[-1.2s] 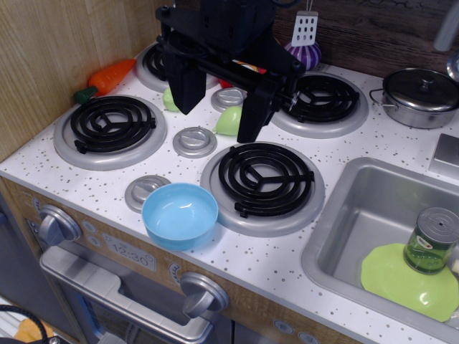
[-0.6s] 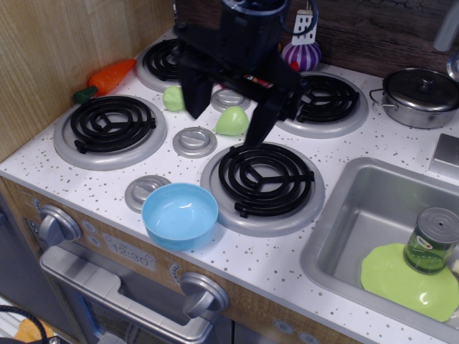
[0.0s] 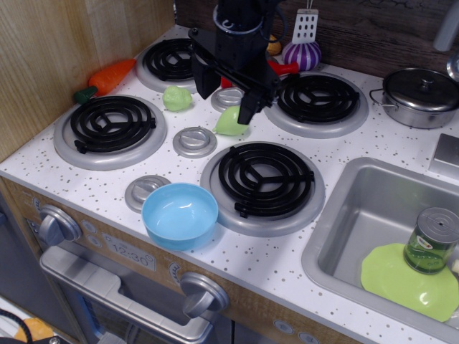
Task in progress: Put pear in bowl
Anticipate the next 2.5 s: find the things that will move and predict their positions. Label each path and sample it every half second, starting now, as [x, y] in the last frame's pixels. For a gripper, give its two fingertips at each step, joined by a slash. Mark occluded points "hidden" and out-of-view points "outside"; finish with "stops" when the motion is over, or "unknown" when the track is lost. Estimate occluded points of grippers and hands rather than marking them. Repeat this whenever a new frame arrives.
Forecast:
green toy pear: [232, 121] [232, 121] [232, 121] [227, 110] [222, 98] [218, 89]
black robot gripper: [205, 98]/[242, 124] [203, 97]/[233, 124] [208, 110]/[234, 135] [205, 103]/[232, 127] [202, 97]/[230, 119] [199, 92]/[228, 113]

